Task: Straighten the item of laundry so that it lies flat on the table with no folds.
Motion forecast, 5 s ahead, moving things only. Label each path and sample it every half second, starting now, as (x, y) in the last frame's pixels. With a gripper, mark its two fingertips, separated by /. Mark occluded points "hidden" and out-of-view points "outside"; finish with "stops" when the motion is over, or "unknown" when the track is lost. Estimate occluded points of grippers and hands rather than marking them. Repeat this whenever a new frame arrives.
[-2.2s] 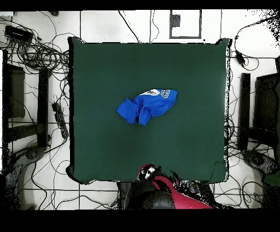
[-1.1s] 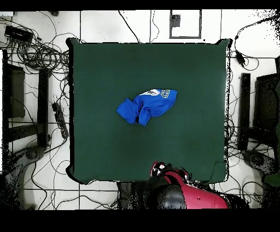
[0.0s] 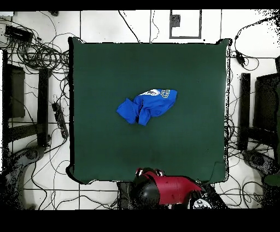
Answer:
gripper: (147, 170)/(156, 170) (139, 174)/(147, 175) (136, 174)/(144, 174) (134, 162)/(142, 163) (135, 150)/(143, 151) (132, 145)/(140, 146) (132, 142)/(141, 143) (132, 137)/(140, 138) (128, 128)/(137, 129) (128, 121)/(137, 122) (129, 115)/(138, 116)

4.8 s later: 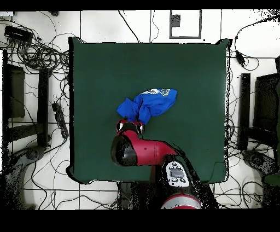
blue printed T-shirt: (147, 105) (147, 105) (147, 104) (147, 104) (147, 104) (147, 104) (146, 104) (146, 108) (141, 130) (140, 144) (142, 149)
gripper: (129, 117)/(137, 118) (129, 113)/(138, 115) (130, 111)/(138, 113) (133, 109)/(142, 111) (133, 107)/(142, 109) (135, 107)/(135, 107) (138, 106)/(138, 106) (136, 118)/(136, 118) (135, 153)/(135, 153) (142, 169)/(142, 169) (148, 171)/(151, 174)

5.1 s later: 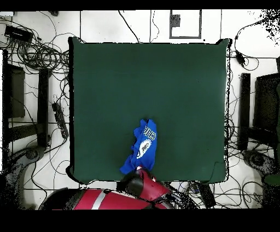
blue printed T-shirt: (142, 150) (142, 149) (140, 147) (140, 137) stops
gripper: (148, 171)/(151, 174) (148, 171)/(154, 176) (144, 166)/(151, 171) (142, 152)/(149, 157) (137, 155)/(144, 158) (142, 152)/(150, 155) (146, 159)/(155, 163) (148, 154)/(157, 158) (151, 152)/(159, 156) (156, 143)/(165, 146) (154, 137)/(163, 140)

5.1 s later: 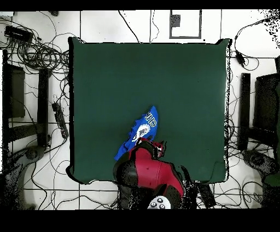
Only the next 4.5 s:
gripper: (154, 137)/(163, 140) (153, 135)/(161, 139) (150, 131)/(158, 134) (145, 124)/(153, 126) (140, 119)/(149, 120) (139, 116)/(147, 118) (138, 119)/(146, 120) (136, 121)/(144, 123) (126, 114)/(134, 115) (113, 113)/(122, 113)

